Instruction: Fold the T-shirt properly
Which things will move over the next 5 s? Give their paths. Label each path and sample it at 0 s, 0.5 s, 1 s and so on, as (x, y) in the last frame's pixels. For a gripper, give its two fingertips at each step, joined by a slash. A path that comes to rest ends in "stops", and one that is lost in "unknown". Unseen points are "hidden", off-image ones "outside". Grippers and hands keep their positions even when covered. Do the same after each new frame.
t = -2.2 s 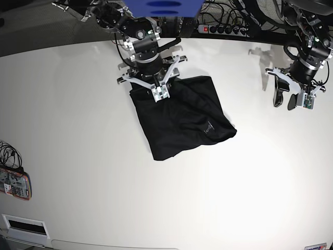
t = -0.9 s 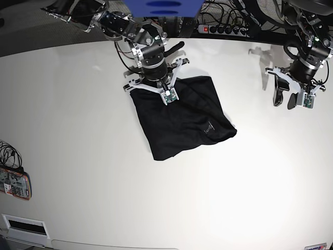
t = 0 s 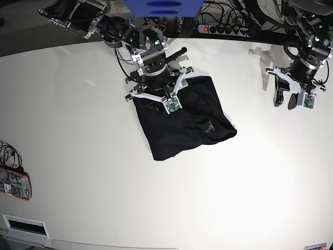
black T-shirt: (180, 115) (180, 115) (180, 112) (180, 110) (181, 110) (181, 109) stops
robot's left gripper: (289, 112)/(277, 109) (290, 112)/(278, 109) (290, 112)/(278, 109) (298, 114)/(285, 111) (297, 113)/(285, 110) (297, 113)/(285, 110) (273, 120)/(260, 116) (210, 102)/(199, 93) (213, 98)/(203, 91) (234, 105)/(223, 99) (235, 104)/(224, 98)
robot's right gripper: (168, 100)/(151, 106) (171, 102)/(160, 106) (190, 92)/(190, 92) (196, 86)/(196, 86) (206, 84)/(205, 84) (214, 73)/(206, 79) (199, 121)/(189, 124) (198, 147)/(189, 150) (188, 140)/(179, 142) (177, 151)/(169, 153) (162, 139)/(155, 141)

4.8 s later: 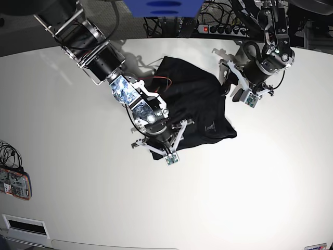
black T-shirt: (181, 108) (176, 106) (172, 99) (173, 96) (173, 95) (177, 96) (181, 93) (185, 89) (187, 87) stops
robot's left gripper: (234, 104)/(223, 98) (236, 112)/(225, 106) (235, 132)/(224, 126) (234, 132)/(222, 125) (211, 103)/(200, 95) (222, 121)/(212, 113) (218, 141)/(208, 133) (201, 154)/(192, 145) (250, 160)/(238, 153) (258, 135)/(242, 130) (271, 111)/(255, 108)
robot's right gripper: (166, 140)/(158, 143) (152, 138)/(144, 141) (145, 118)/(137, 121) (137, 120)/(129, 123) (136, 116)/(127, 119) (135, 106)/(127, 109) (143, 76)/(135, 79) (163, 57)/(155, 61) (141, 88)/(133, 93) (140, 126)/(131, 131) (95, 136)/(84, 136)

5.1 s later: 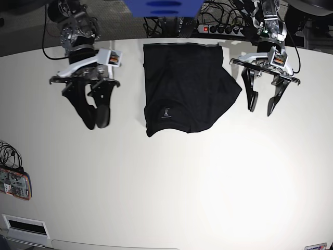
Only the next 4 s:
robot's left gripper: (273, 109)/(257, 105) (285, 74)/(271, 71) (268, 40)/(256, 37) (242, 31)/(231, 27) (222, 31)/(213, 26) (210, 20)/(202, 15) (224, 7)/(217, 0) (224, 2)/outside (224, 1)/outside
robot's right gripper: (87, 132)/(76, 132) (46, 95)/(37, 96) (54, 54)/(47, 56) (63, 20)/(57, 23) (80, 10)/(75, 14) (89, 19)/(83, 22) (74, 17)/(68, 19) (112, 19)/(105, 18) (121, 18)/(115, 17)

